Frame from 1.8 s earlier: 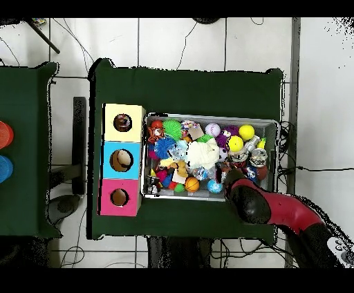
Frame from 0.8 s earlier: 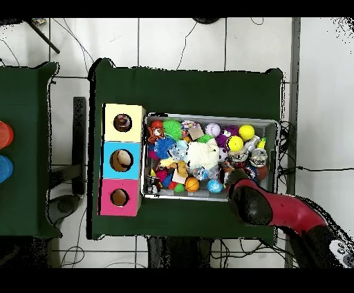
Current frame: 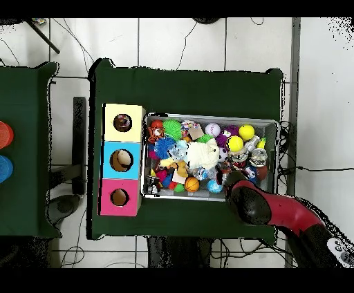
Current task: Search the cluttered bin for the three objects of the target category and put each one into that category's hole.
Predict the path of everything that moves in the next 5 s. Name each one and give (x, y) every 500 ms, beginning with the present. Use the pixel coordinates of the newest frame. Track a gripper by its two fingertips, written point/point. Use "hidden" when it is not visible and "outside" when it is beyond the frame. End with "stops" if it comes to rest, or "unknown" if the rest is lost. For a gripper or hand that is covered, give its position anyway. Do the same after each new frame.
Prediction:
gripper: (221, 165)/(231, 165) (225, 166)/(235, 166) (232, 166)/(243, 166) (231, 167)/(241, 167) (223, 170)/(233, 170) (222, 171)/(232, 171) (226, 173)/(236, 173) (232, 179)/(242, 179) (236, 184)/(246, 185) (237, 185)/(248, 186) (241, 181)/(251, 182)

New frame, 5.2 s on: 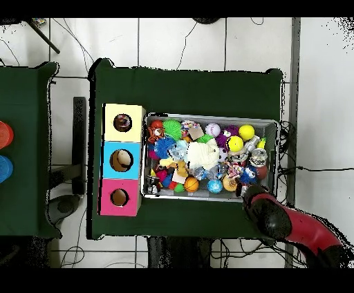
multicolored polka-dot packet: (235, 170) (233, 169) (231, 169) (228, 170) (228, 171) (229, 172) (230, 173) (231, 173) (231, 174) (241, 166) (238, 160)
gripper: (240, 179)/(250, 180) (234, 174)/(244, 175) (229, 172)/(239, 173) (221, 170)/(231, 171) (221, 171)/(231, 171) (224, 174)/(234, 174) (229, 177)/(236, 177) (234, 178)/(234, 178) (235, 177)/(235, 177) (246, 172)/(246, 172) (243, 165)/(243, 165)

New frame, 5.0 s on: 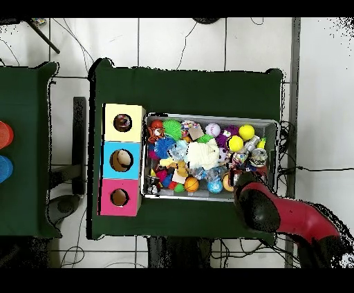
multicolored polka-dot packet: (238, 160) (223, 153) (213, 148) (208, 145) (204, 144) (200, 143) (194, 141) (188, 139) (185, 138) (183, 134) (181, 130)
gripper: (243, 165)/(243, 165) (224, 156)/(224, 156) (212, 151)/(212, 151) (205, 149)/(205, 149) (203, 148)/(203, 148) (203, 147)/(203, 147) (198, 146)/(198, 146) (193, 145)/(193, 145) (189, 144)/(189, 144) (188, 139)/(188, 139) (187, 134)/(187, 134)

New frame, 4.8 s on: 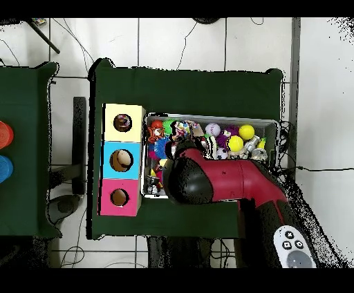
multicolored polka-dot packet: (182, 131) (180, 129) (174, 128) (158, 128) (138, 127) (130, 125) (123, 123) (120, 121) (120, 121) (120, 119) (119, 116)
gripper: (188, 135)/(188, 135) (186, 133)/(186, 133) (181, 133)/(181, 133) (163, 132)/(163, 132) (143, 131)/(143, 131) (132, 130)/(132, 130) (126, 128)/(126, 128) (124, 126)/(124, 126) (125, 125)/(125, 125) (126, 125)/(126, 125) (125, 120)/(125, 120)

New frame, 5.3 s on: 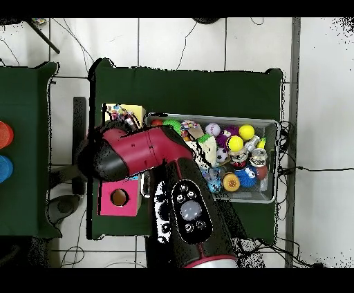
multicolored polka-dot packet: (117, 113) (113, 109) (116, 106) (118, 107) (122, 107) (127, 109) (130, 111) stops
gripper: (121, 116)/(121, 116) (119, 112)/(119, 112) (120, 110)/(120, 110) (121, 109)/(121, 109) (125, 110)/(125, 110) (131, 114)/(131, 114) (133, 115)/(133, 115) (134, 116)/(134, 116) (133, 118)/(133, 118) stops

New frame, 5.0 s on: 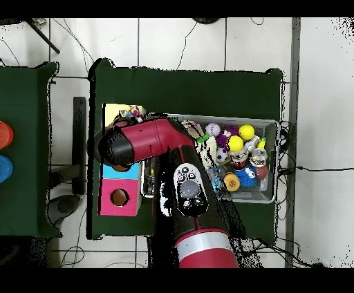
multicolored polka-dot packet: (130, 113) (130, 113) (130, 113) (129, 115) (127, 115) (124, 116) (122, 117) (122, 117) (123, 117) (124, 118) (125, 120)
gripper: (134, 120)/(134, 120) (133, 120)/(133, 120) (132, 120)/(132, 120) (132, 123)/(132, 123) (129, 123)/(129, 123) (124, 125)/(124, 125) (121, 126)/(121, 126) (121, 126)/(121, 126) (121, 127)/(121, 127) (122, 125)/(122, 125) (127, 123)/(127, 123)

